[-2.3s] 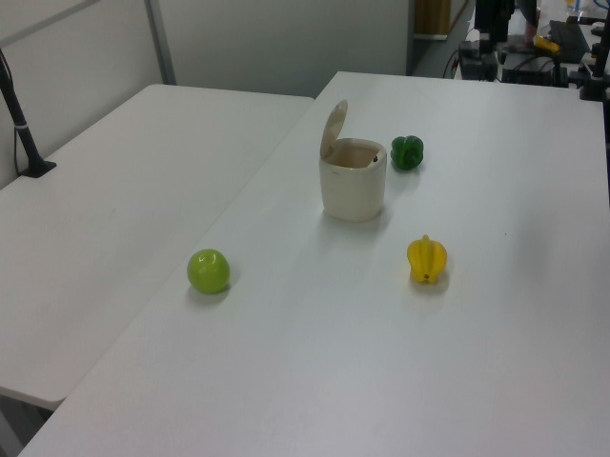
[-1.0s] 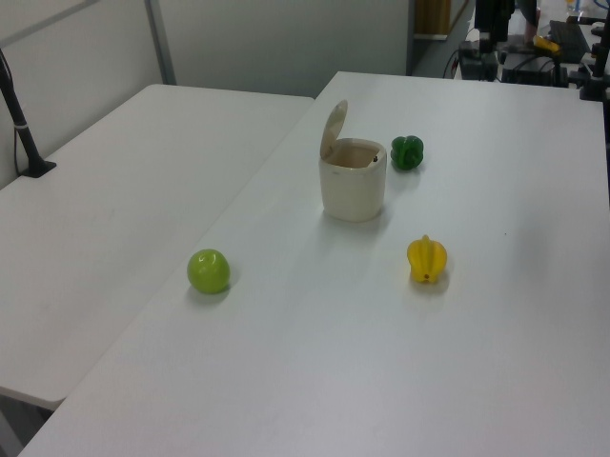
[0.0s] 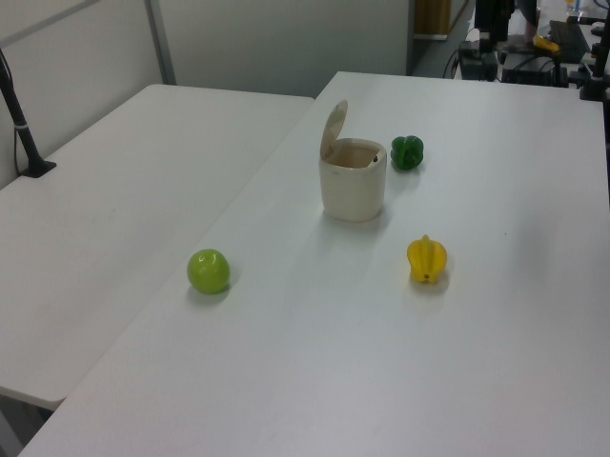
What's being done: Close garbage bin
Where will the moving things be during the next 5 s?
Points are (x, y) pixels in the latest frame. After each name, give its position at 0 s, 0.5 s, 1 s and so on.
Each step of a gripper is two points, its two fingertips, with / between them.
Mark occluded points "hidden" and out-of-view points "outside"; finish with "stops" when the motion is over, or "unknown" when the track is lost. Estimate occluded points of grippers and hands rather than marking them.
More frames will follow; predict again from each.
gripper: (501, 41)/(486, 52) (500, 43)/(485, 54) (473, 59)/(467, 63) (451, 70)/(451, 70) (395, 45)/(395, 46) (344, 63)/(344, 63) (334, 83)/(334, 83) (330, 98)/(330, 98) (334, 114)/(334, 114) (349, 129)/(349, 129) (355, 149)/(355, 149)

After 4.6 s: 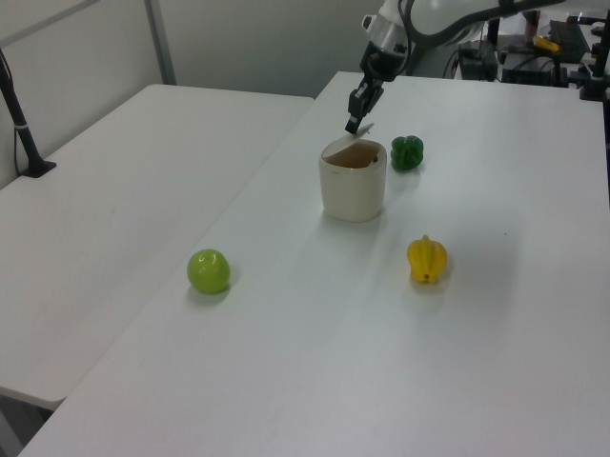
small white garbage bin: (353, 178) (353, 180) (353, 180) (353, 180) (353, 180) (357, 182) (365, 183) stops
gripper: (350, 132)/(350, 132) (355, 149)/(354, 149) (354, 150)/(354, 150) (354, 150)/(354, 150) (354, 151)/(354, 151) (364, 153)/(364, 153) (372, 156)/(372, 156) (374, 159)/(374, 159) (377, 144)/(376, 145) (443, 79)/(441, 81) (484, 48)/(474, 57)

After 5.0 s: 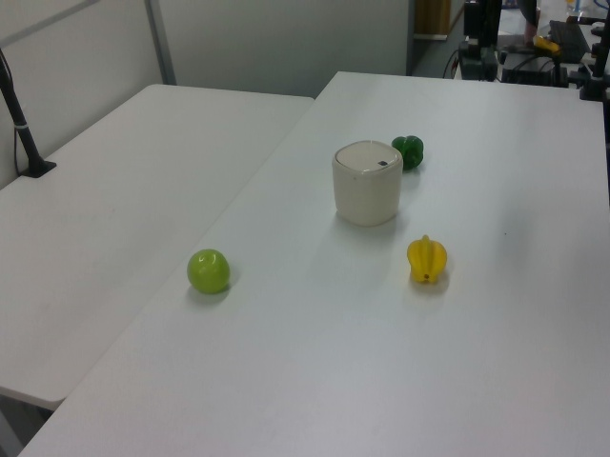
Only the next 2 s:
gripper: (485, 47)/(475, 57) (497, 39)/(481, 52) (483, 58)/(465, 72) (475, 63)/(454, 77) (469, 60)/(447, 74)

